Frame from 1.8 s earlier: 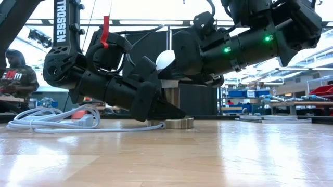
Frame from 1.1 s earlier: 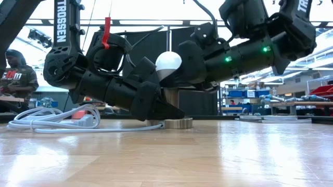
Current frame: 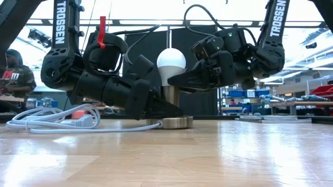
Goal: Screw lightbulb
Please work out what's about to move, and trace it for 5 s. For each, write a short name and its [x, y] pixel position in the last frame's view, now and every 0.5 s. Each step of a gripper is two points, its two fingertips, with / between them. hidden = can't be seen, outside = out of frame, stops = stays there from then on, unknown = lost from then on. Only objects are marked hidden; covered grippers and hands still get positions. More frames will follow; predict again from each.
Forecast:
robot's right gripper: [169, 78]/[164, 81] [167, 66]/[162, 76] [173, 73]/[180, 81] [157, 80]/[171, 85] [152, 76]/[165, 78] [156, 78]/[164, 80] [156, 80]/[157, 83] [166, 74]/[159, 80] [157, 73]/[156, 81] [168, 75]/[177, 80] [161, 75]/[174, 81]

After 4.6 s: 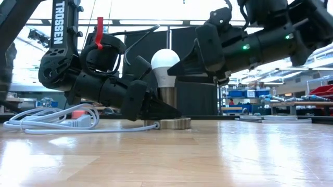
robot's right gripper: [169, 71]/[178, 78] [156, 79]/[169, 84] [155, 78]/[164, 80] [156, 80]/[161, 82] [165, 75]/[159, 78] [164, 73]/[157, 78] [153, 70]/[151, 80] [165, 71]/[173, 76] [175, 76]/[186, 84] [163, 79]/[176, 86] [158, 72]/[174, 78]

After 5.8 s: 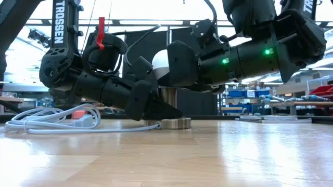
robot's right gripper: [161, 80]/[169, 82] [161, 81]/[164, 83] [171, 77]/[165, 80] [166, 70]/[160, 78] [185, 73]/[184, 76] [187, 84]/[194, 86] [157, 77]/[172, 78] [158, 81]/[166, 81] [159, 81]/[164, 82] [172, 77]/[165, 82] [160, 77]/[154, 84]

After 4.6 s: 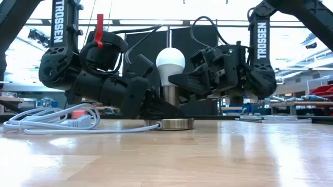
white light bulb: [170, 67] [166, 68] [167, 68] [167, 68] [168, 69] [167, 68] [168, 67] [167, 66] [167, 67] [190, 98] [228, 111]
robot's right gripper: [172, 76]/[164, 81] [158, 77]/[154, 85] [178, 72]/[178, 78] [180, 77]/[189, 80] [164, 82]/[176, 83] [185, 76]/[195, 79] [162, 80]/[172, 82] [183, 79]/[191, 82] [161, 80]/[169, 82] [188, 89]/[196, 87] [221, 103]/[230, 100]

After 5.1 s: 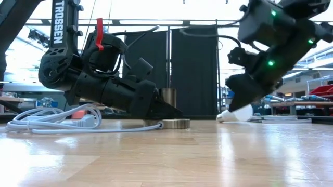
white light bulb: [236, 113] [239, 113] [233, 114] [229, 114] [226, 113] [225, 113] [229, 113] [236, 113] [239, 113] stops
coiled white power cord: [63, 121] [67, 121] [70, 121] [71, 121] [71, 121] [71, 121] [71, 121] [53, 123] stops
robot's left gripper: [175, 115]/[182, 115] [179, 111]/[189, 112] [183, 110]/[187, 113] [179, 105]/[181, 106] [173, 82]/[176, 85] [160, 61]/[164, 60] [134, 92]/[131, 86] [100, 120]/[93, 114] [92, 127]/[81, 124] [118, 79]/[110, 65] [111, 58]/[103, 41]
robot's right gripper: [229, 109]/[237, 105] [242, 120]/[250, 115] [238, 115]/[246, 111] [233, 101]/[238, 98] [239, 83]/[238, 85] [255, 77]/[248, 83] [257, 83]/[249, 87] [256, 82]/[249, 87] [256, 55]/[248, 64] [270, 73]/[261, 79] [270, 47]/[261, 57]

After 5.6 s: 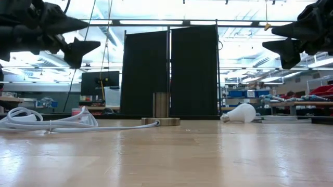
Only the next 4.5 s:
white light bulb: [239, 113] [233, 113] [230, 113] [232, 113] [235, 113] [239, 113] [240, 113] [237, 113] [233, 113] [232, 113]
robot's left gripper: [100, 41]/[89, 22] [90, 59]/[78, 43] [86, 52]/[73, 35] [86, 53]/[73, 35] [87, 50]/[74, 32] [87, 37]/[73, 17] stops
robot's right gripper: [272, 32]/[263, 44] [272, 33]/[263, 45] [272, 33]/[263, 45] [265, 38]/[259, 49] [260, 42]/[256, 52] [259, 42]/[256, 52] [265, 41]/[258, 48] [284, 35]/[268, 40] stops

